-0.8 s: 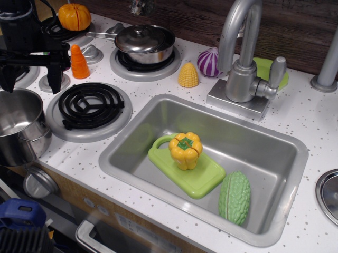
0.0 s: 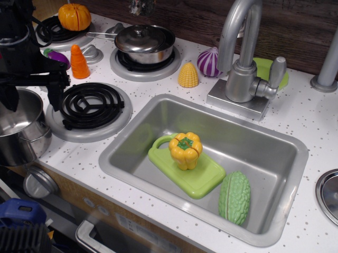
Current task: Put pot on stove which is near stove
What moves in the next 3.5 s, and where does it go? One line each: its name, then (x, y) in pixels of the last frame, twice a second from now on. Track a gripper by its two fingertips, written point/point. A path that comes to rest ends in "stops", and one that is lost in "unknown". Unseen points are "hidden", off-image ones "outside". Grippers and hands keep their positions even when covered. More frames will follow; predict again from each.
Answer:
stainless steel pot: (17, 127) (17, 127) (12, 127) (10, 116) (16, 105) (33, 90) (55, 92) (67, 90)
black robot gripper: (14, 111)/(57, 111) (17, 122)/(56, 120) (24, 123)/(45, 126) (29, 115)/(41, 122) (38, 104)/(50, 112) (57, 91)/(70, 99) (78, 91)/(90, 98) (88, 90)/(100, 96)

